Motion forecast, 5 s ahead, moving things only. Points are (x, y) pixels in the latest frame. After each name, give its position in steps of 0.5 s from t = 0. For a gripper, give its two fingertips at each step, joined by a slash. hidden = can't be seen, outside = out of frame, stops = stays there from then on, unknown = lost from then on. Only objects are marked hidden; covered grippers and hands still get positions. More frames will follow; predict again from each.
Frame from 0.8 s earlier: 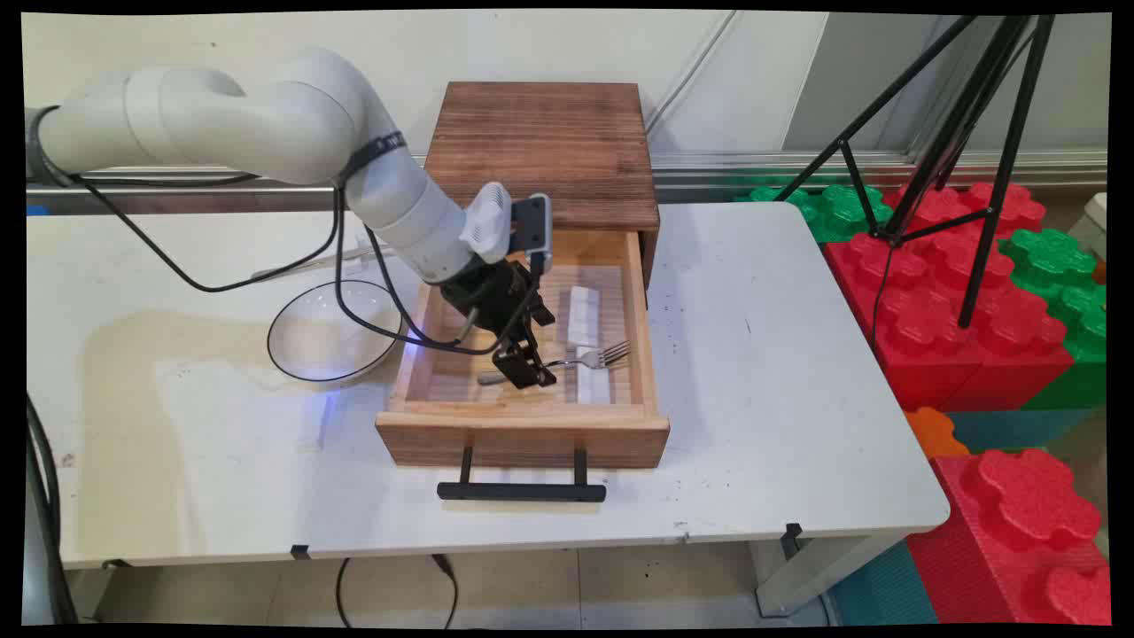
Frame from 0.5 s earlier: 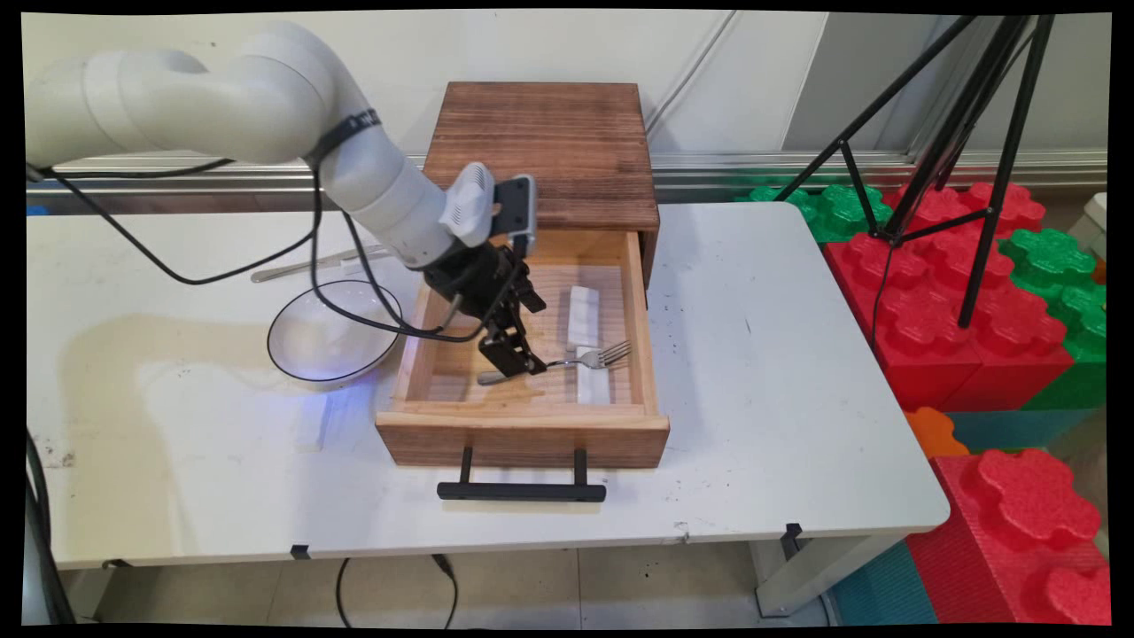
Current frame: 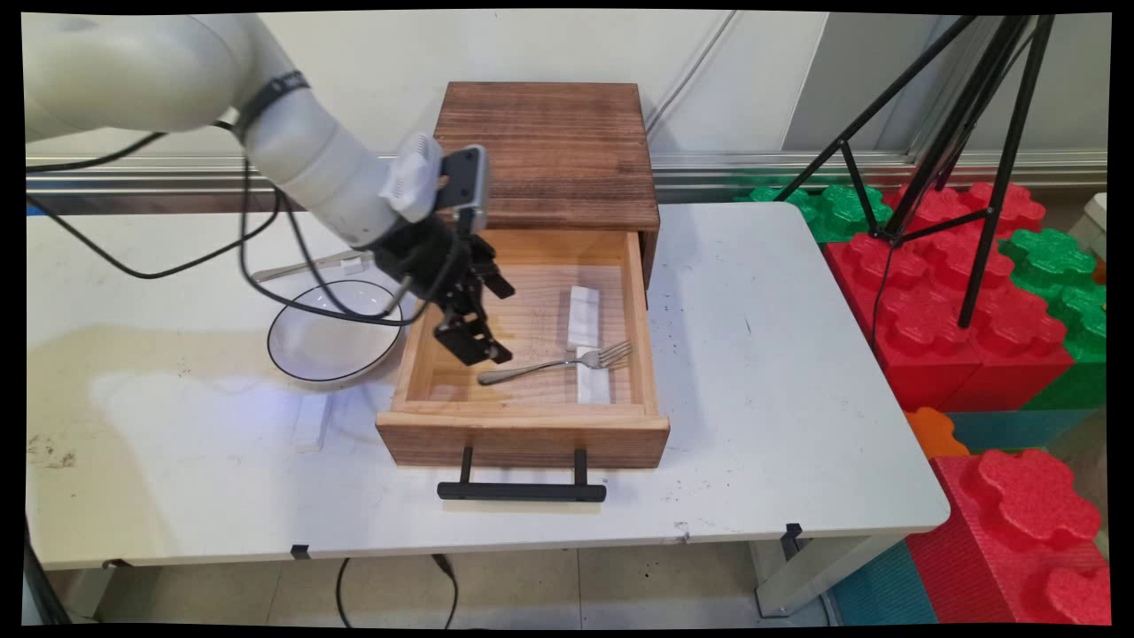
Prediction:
black robot gripper: (508, 358)/(512, 292) (440, 345)/(449, 277) (372, 331)/(386, 262) (305, 307)/(321, 241) (266, 282)/(277, 222) (263, 273)/(273, 218) (267, 267)/(274, 217) (282, 270)/(286, 223) (299, 276)/(301, 233) (311, 280)/(313, 241) (320, 271)/(320, 257)

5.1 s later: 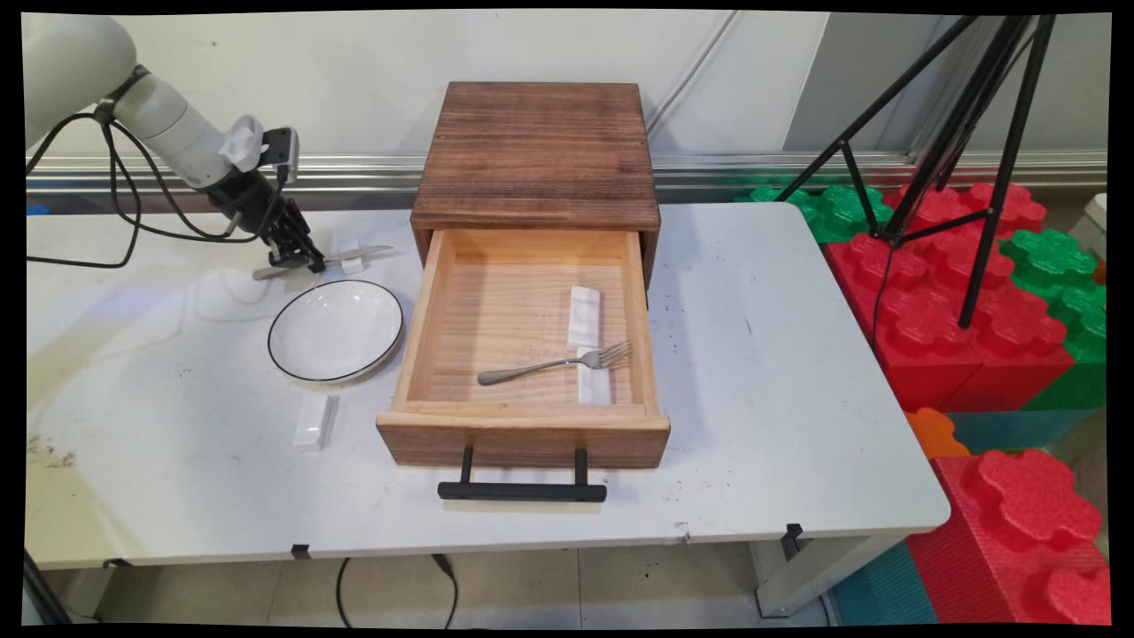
silver table knife: (321, 259) (320, 255) (313, 249) (296, 239) (297, 225) (335, 218) (406, 222) (478, 235) (526, 266) (553, 291) (556, 302)
black robot gripper: (321, 269)/(321, 259) (320, 265)/(320, 254) (313, 258)/(313, 247) (296, 247)/(296, 237) (295, 235)/(295, 223) (333, 230)/(333, 217) (401, 236)/(401, 223) (471, 249)/(471, 236) (522, 279)/(522, 266) (550, 303)/(550, 291) (554, 313)/(554, 302)

